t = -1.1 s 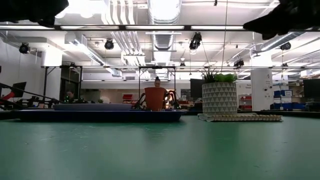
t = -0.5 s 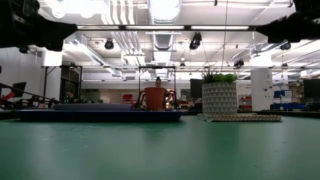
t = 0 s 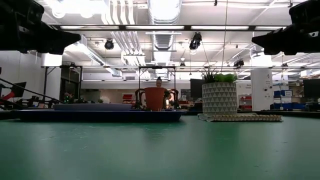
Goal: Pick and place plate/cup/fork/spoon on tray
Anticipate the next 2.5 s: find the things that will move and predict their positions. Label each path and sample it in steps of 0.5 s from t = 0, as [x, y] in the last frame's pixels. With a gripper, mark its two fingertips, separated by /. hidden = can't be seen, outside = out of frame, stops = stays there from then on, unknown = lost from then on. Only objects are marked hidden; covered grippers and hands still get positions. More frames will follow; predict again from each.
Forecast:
robot's left gripper: [79, 40]/[79, 40] [81, 50]/[81, 50] [82, 59]/[82, 59] [82, 66]/[82, 66] [82, 71]/[82, 71] [82, 72]/[82, 72]

